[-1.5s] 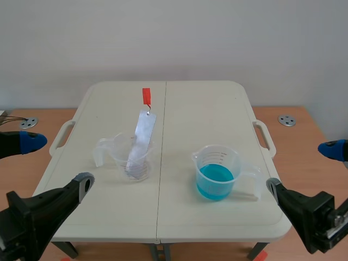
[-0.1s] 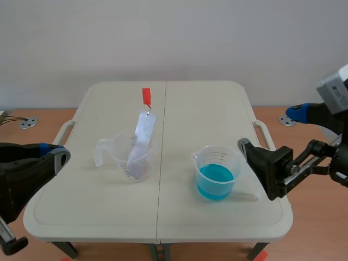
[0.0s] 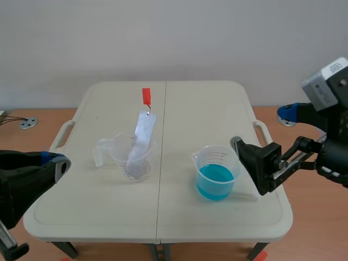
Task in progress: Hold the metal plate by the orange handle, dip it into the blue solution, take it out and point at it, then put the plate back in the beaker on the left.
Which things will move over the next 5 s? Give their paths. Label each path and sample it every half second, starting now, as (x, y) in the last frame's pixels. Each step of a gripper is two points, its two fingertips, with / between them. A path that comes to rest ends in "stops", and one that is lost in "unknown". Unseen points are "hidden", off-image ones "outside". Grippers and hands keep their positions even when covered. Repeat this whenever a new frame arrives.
metal plate with orange handle: (141, 139) (141, 139) (141, 139) (141, 139) (141, 139) (141, 139) (141, 139) (139, 140) (133, 140) (126, 134) (121, 124)
robot's left gripper: (64, 162)/(64, 162) (16, 251)/(16, 251) outside stops
robot's right gripper: (238, 139)/(281, 114) (205, 118)/(245, 102) (166, 107)/(203, 97) (137, 102)/(175, 93) (130, 98)/(167, 88) (118, 101)/(156, 90) (130, 96)/(141, 93) (136, 97)/(137, 97) (126, 98)/(127, 98) (113, 100)/(114, 100) (104, 85)/(105, 85)

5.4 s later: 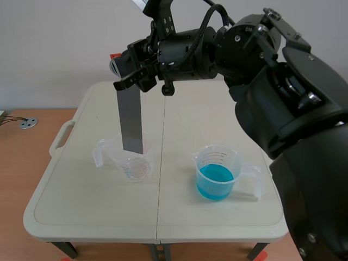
metal plate with orange handle: (129, 110) (137, 81) (161, 76) (191, 81) (232, 85) (245, 87) stops
robot's left gripper: outside outside outside outside (22, 184)/(22, 184) (72, 138)/(72, 138) (126, 145)/(126, 145) (173, 136)/(173, 136) (192, 142)/(192, 142) stops
robot's right gripper: (114, 64)/(115, 64) (112, 23)/(114, 22) (138, 0)/outside (191, 20)/(192, 20) (249, 19)/(250, 19) (253, 21)/(254, 20) stops

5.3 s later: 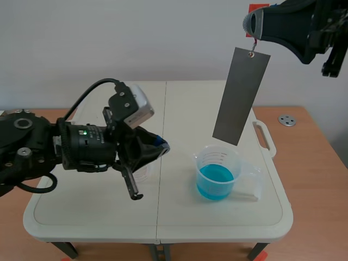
metal plate with orange handle: (243, 87) (241, 93) (237, 103) (232, 118) (228, 132) (226, 142) (226, 148) stops
robot's left gripper: (165, 146)/(165, 146) (71, 153)/(71, 153) outside outside outside outside stops
robot's right gripper: (251, 22)/(252, 21) (246, 32)/(247, 32) (241, 50)/(242, 50) (237, 62)/(238, 62) (223, 92)/(224, 91) (221, 117)/(222, 116) stops

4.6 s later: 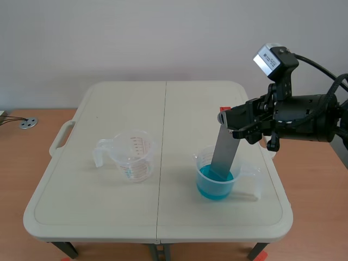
metal plate with orange handle: (226, 148) (225, 148) (221, 137) (221, 122) (226, 103) (230, 88) stops
robot's left gripper: outside outside outside outside outside (19, 163)/(19, 163) (105, 135)/(105, 135) (160, 137)/(160, 137) (182, 143)/(182, 143) (188, 143)/(188, 143) (182, 136)/(182, 136)
robot's right gripper: (222, 117)/(223, 117) (221, 117)/(222, 116) (214, 102)/(215, 101) (222, 73)/(223, 72) (232, 45)/(233, 45) (231, 24)/(232, 24) stops

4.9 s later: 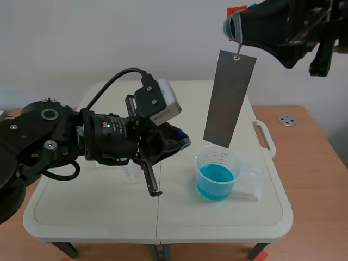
metal plate with orange handle: (230, 89) (230, 76) (231, 64) (198, 59) (166, 54) (139, 61) (118, 87) (124, 100) (129, 113) (132, 128) (137, 137)
robot's left gripper: (187, 142)/(187, 142) (118, 136)/(118, 136) (21, 210)/(21, 210) outside outside outside outside stops
robot's right gripper: (230, 26)/(232, 26) (230, 26)/(232, 25) outside outside outside outside (98, 32)/(100, 32) (107, 51)/(108, 51) (111, 71)/(112, 70) (115, 98)/(116, 98) (115, 106)/(124, 101)

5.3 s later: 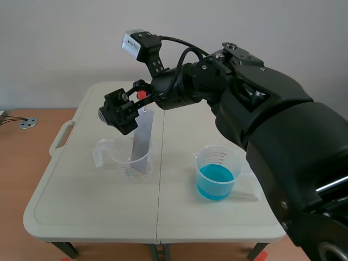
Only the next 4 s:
robot's left gripper: outside outside (27, 253)/outside (69, 164)/(108, 199) (52, 103)/(98, 138) (53, 109)/(100, 147) stops
robot's right gripper: (103, 112)/(138, 96) (111, 104)/(146, 91) (123, 65)/(160, 51) (175, 89)/(213, 62) (186, 129)/(230, 90) (210, 152)/(254, 108) (241, 150)/(283, 113) (243, 154)/(285, 116) (243, 154)/(285, 117)

